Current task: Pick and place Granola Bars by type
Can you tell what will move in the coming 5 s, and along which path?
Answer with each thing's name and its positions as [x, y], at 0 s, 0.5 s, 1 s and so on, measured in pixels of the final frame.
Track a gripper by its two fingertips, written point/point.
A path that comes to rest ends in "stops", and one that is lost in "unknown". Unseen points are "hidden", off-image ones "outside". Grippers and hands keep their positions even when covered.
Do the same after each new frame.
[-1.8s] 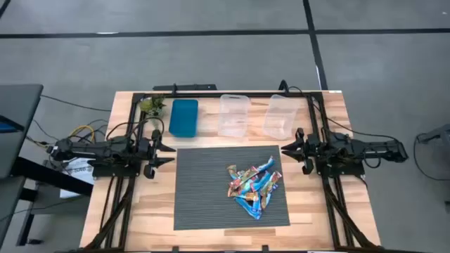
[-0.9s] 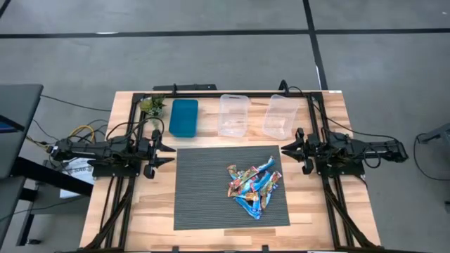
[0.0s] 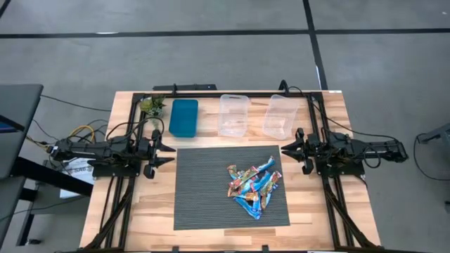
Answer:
blue and red granola bar: [244, 177] [244, 177] [244, 177] [244, 177] [244, 177] [244, 177] [243, 177] [241, 177] [238, 178] stops
blue and silver granola bar: [262, 167] [262, 167] [262, 167] [262, 167] [262, 167] [261, 167] [261, 167] [259, 166] [256, 165] stops
red and brown granola bar: [271, 183] [271, 183] [271, 183] [271, 183] [271, 183] [270, 183] [269, 183] [267, 182] [264, 180] stops
blue and red granola bar: [261, 182] [261, 182] [261, 182] [261, 182] [261, 182] [260, 182] [260, 181] [257, 181] [255, 180] stops
robot's left gripper: [176, 152]/[175, 159] [175, 152]/[173, 155] [196, 147]/[198, 149] [227, 166]/[230, 167] [232, 162]/[230, 168] [235, 165]/[232, 173] [238, 168]/[235, 175] [231, 165]/[229, 170] [223, 170]/[219, 176] stops

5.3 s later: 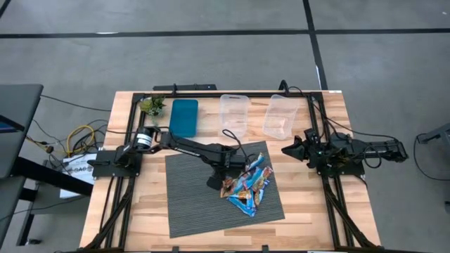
silver and brown granola bar: hidden [238, 167] [242, 127] [238, 98] [237, 111] hidden hidden hidden [231, 124] stops
blue and red granola bar: [236, 177] [245, 167] [259, 147] stops
robot's left gripper: [224, 171]/[222, 175] [227, 163]/[226, 166] [232, 126]/[232, 129] [230, 101]/[232, 103] [232, 101]/[236, 104] [235, 116]/[238, 123] [231, 153]/[231, 159] [227, 165]/[227, 170] [214, 181]/[214, 186] [221, 189]/[221, 194] [228, 192]/[228, 197]
robot's right gripper: [282, 152]/[281, 150] [282, 152]/[281, 151] [286, 144]/[285, 142] [286, 137]/[286, 135] [283, 137]/[283, 134] [283, 137]/[283, 135] [286, 145]/[287, 142] [289, 152]/[289, 149] [284, 156]/[285, 153] [276, 161]/[277, 158] [273, 162]/[273, 159]

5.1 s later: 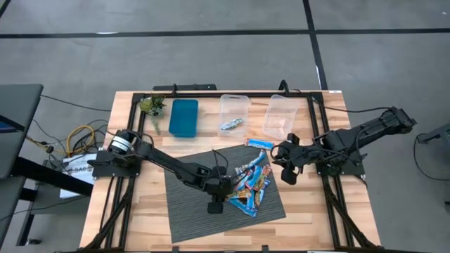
blue and silver granola bar: [253, 161] [253, 161] [254, 161] [254, 161] [254, 161] [254, 161] [254, 162] [252, 160] [248, 153] [243, 146] [238, 136]
orange-brown granola bar: [235, 195] [235, 194] [237, 190] [236, 157] [232, 108] [234, 110] hidden [236, 120] stops
robot's left gripper: [228, 193]/[228, 198] [229, 195]/[229, 200] [228, 196]/[228, 196] [233, 150]/[233, 150] [229, 115]/[229, 115] [229, 111]/[231, 113] [241, 114]/[244, 118] [236, 121]/[238, 126] [237, 129]/[239, 134] [222, 144]/[223, 149] [208, 129]/[211, 134]
robot's right gripper: [273, 162]/[274, 159] [272, 162]/[273, 159] [272, 162]/[273, 159] [271, 158]/[272, 155] [270, 152]/[271, 149] [269, 152]/[270, 149] [269, 159]/[269, 156] [260, 161]/[258, 154] [259, 161]/[257, 157] [246, 147]/[246, 147] [243, 113]/[244, 113]

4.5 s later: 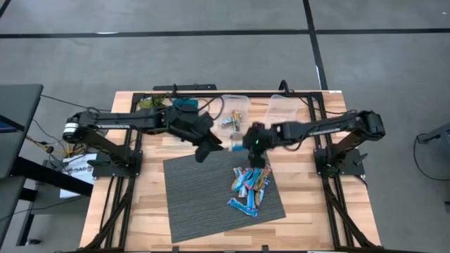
blue and silver granola bar: [243, 146] [238, 136] [233, 126] [231, 122] stops
blue and red granola bar: [242, 180] [242, 180] [242, 180] [242, 180] [242, 180] [242, 180] [242, 180] [240, 186] [233, 186] [229, 184] [229, 184]
silver and brown granola bar: [240, 182] [240, 182] [240, 182] [240, 182] [240, 182] [240, 182] [240, 182] [241, 186] [234, 186] [230, 180] hidden
robot's left gripper: [222, 144]/[223, 149] [208, 129]/[211, 134] [207, 130]/[210, 135] [204, 149]/[205, 155] [201, 173]/[200, 180] [187, 172]/[186, 179] [177, 164]/[176, 170] [177, 164]/[176, 170] [177, 164]/[176, 170] [177, 163]/[176, 170] [178, 160]/[177, 166]
robot's right gripper: [246, 147]/[246, 147] [243, 113]/[244, 113] [239, 117]/[243, 111] [240, 152]/[244, 144] [237, 163]/[241, 156] [234, 168]/[241, 160] [237, 176]/[244, 168] [237, 180]/[240, 176] [232, 178]/[232, 178] [224, 165]/[224, 165] [218, 142]/[218, 142]

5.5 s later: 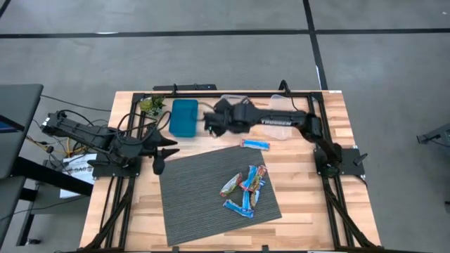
red and brown granola bar: [257, 179] [257, 179] [257, 179] [257, 179] [257, 179] [256, 179] [256, 179] [255, 179] [254, 178] [259, 165] [273, 139]
robot's left gripper: [178, 144]/[180, 150] [179, 140]/[181, 145] [181, 142]/[183, 148] [188, 150]/[189, 156] [189, 153]/[190, 159] [190, 159]/[190, 165] [190, 159]/[190, 165] [190, 159]/[190, 165] [190, 159]/[190, 165] [194, 151]/[194, 158] [208, 133]/[209, 137]
robot's right gripper: [231, 111]/[231, 111] [236, 103]/[238, 101] [231, 123]/[237, 115] [258, 158]/[266, 155] [260, 170]/[269, 170] [252, 174]/[259, 173] [258, 173]/[266, 173] [252, 177]/[260, 177] [254, 178]/[257, 178] [261, 156]/[261, 156] [284, 120]/[284, 120]

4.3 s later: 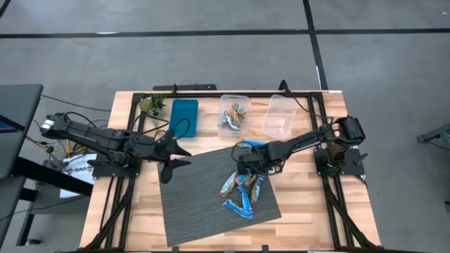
blue and red granola bar: [255, 144] [255, 144] [255, 144] [255, 144] [255, 144] [255, 144] [255, 145] [252, 139] [268, 123] [279, 116] [275, 121]
red and brown granola bar: [253, 175] [267, 149] [281, 123] [281, 120] hidden [281, 117] stops
robot's left gripper: [192, 156]/[192, 162] [199, 141]/[200, 147] [218, 121]/[219, 124] [218, 118]/[219, 120] [219, 133]/[219, 135] [214, 143]/[215, 146] [214, 144]/[215, 146] [215, 144]/[216, 146] [220, 141]/[220, 143] [218, 131]/[218, 133] [217, 132]/[217, 135]
robot's right gripper: [254, 171]/[255, 171] [276, 129]/[277, 130] [287, 115]/[288, 115] [283, 113]/[290, 111] [267, 134]/[273, 127] [263, 154]/[265, 145] [258, 152]/[259, 145] [255, 146]/[255, 145] [263, 116]/[263, 116] [280, 112]/[281, 112] [266, 120]/[273, 117]

